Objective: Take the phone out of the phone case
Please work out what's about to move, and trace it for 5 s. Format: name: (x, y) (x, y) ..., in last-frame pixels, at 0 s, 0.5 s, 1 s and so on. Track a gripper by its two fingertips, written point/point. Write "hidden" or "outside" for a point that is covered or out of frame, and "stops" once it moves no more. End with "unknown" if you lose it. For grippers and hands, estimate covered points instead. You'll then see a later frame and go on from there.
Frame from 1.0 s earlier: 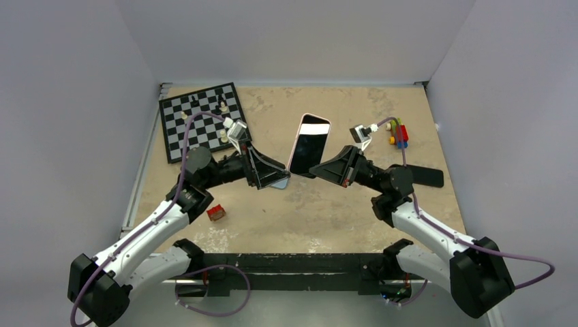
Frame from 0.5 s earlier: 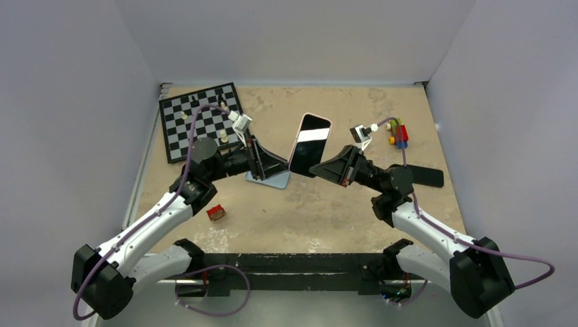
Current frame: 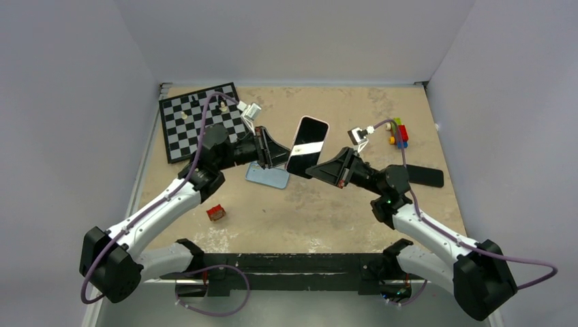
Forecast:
black smartphone: (307, 147) (303, 150) (305, 156) (314, 156) (327, 156) (342, 157) (352, 159) (360, 160) (361, 162) (369, 161) (376, 160)
pink phone case: (307, 147) (294, 147) (271, 148) (280, 159) (286, 161) (290, 161) (290, 160) stops
robot's left gripper: (296, 153)/(298, 154) (286, 155)/(286, 155) (260, 158)/(261, 158) (275, 169)/(276, 168) (285, 161)/(286, 160) (284, 169)/(293, 152) (286, 163)/(297, 144) (275, 159)/(284, 147) (277, 160)/(283, 152) (280, 159)/(285, 153) (279, 164)/(289, 150)
robot's right gripper: (305, 171)/(305, 171) (302, 175)/(302, 175) (306, 177)/(306, 177) (313, 175)/(313, 175) (321, 178)/(321, 178) (339, 174)/(340, 174) (351, 177)/(352, 177) (353, 176)/(354, 176) (354, 177)/(355, 177) (356, 176)/(356, 176) (360, 176)/(360, 177)

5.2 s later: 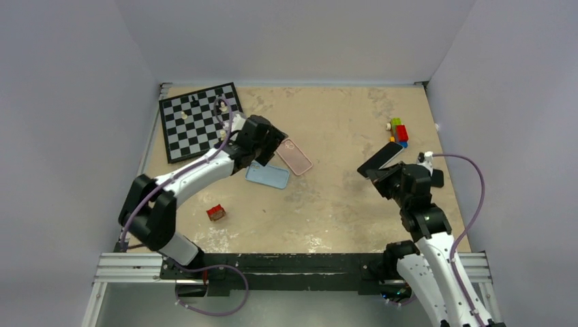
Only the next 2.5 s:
black smartphone: (380, 160) (406, 178) (430, 199) (423, 199) stops
robot's left gripper: (273, 153)/(285, 136) (267, 124)/(288, 118) (241, 115)/(264, 116) (239, 116)/(262, 116) stops
robot's right gripper: (369, 172)/(369, 172) (408, 185)/(409, 186) (418, 195)/(418, 196) (413, 195)/(413, 198) (413, 193)/(415, 206) (374, 155)/(392, 164)

